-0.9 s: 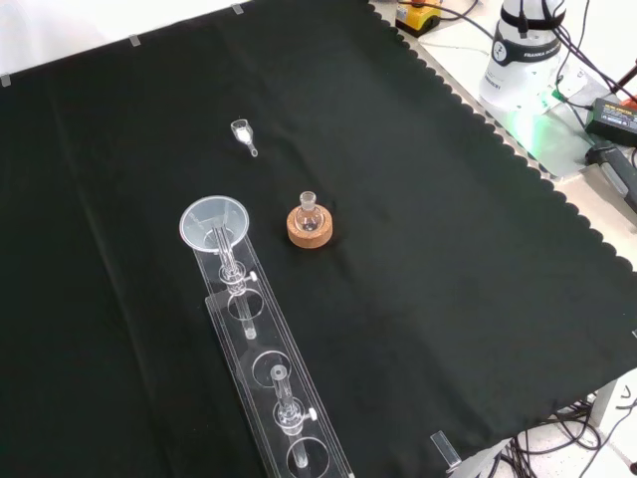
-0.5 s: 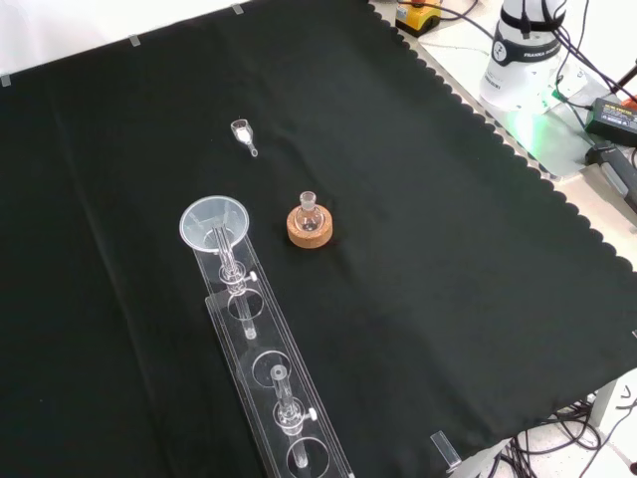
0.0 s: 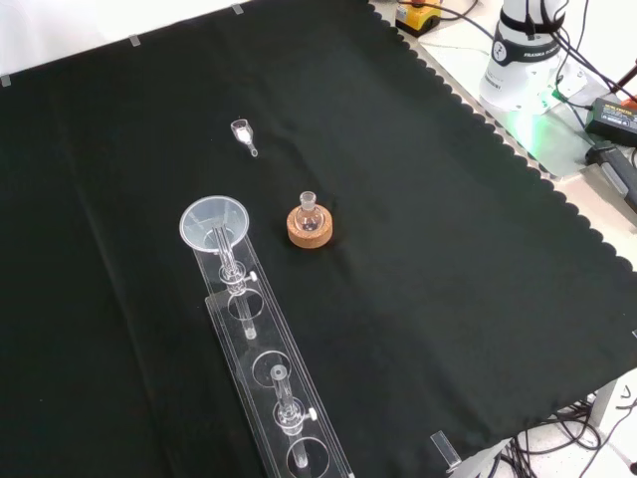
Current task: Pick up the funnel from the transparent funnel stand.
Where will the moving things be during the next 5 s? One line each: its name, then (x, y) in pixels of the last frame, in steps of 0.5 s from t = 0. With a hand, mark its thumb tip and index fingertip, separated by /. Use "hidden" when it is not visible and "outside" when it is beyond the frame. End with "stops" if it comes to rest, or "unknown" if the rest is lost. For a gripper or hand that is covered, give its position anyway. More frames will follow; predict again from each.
translucent plastic funnel: (216, 227) (216, 227) (216, 227) (216, 227) (216, 227) (216, 227) (216, 227) (216, 227) (214, 227) (219, 226) (235, 220)
white five-fingered robot hand: outside (359, 21)/(249, 0) (330, 87)/(215, 61) (301, 164)/(181, 139) (278, 217)/(157, 200) (251, 245)/(136, 233) (251, 257)/(141, 246) (260, 265)/(154, 258) (263, 260)/(163, 256) (271, 259)/(171, 253) (271, 253)/(192, 238)

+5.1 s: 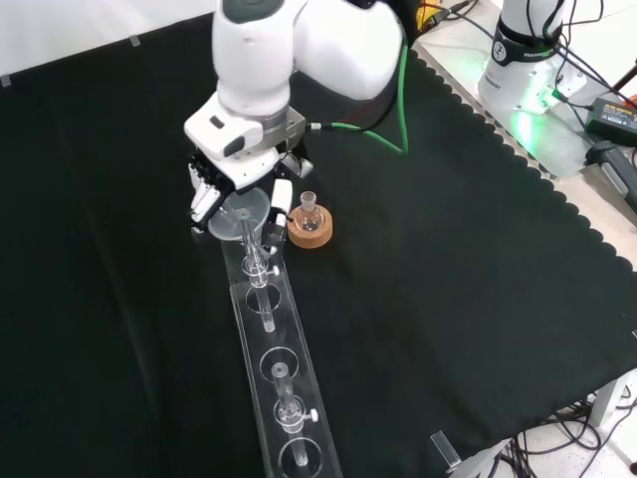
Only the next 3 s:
translucent plastic funnel: (239, 218) (259, 204) (264, 179) (293, 149) (312, 13) (296, 0) (330, 0)
transparent acrylic funnel stand: (279, 358) (269, 350) (268, 350) (272, 338) stops
white five-fingered robot hand: (271, 251)/(197, 234) (282, 239)/(210, 217) (284, 217)/(212, 186) (314, 184)/(245, 154) (329, 39)/(259, 0) (333, 0)/(264, 0) (364, 6)/(294, 0)

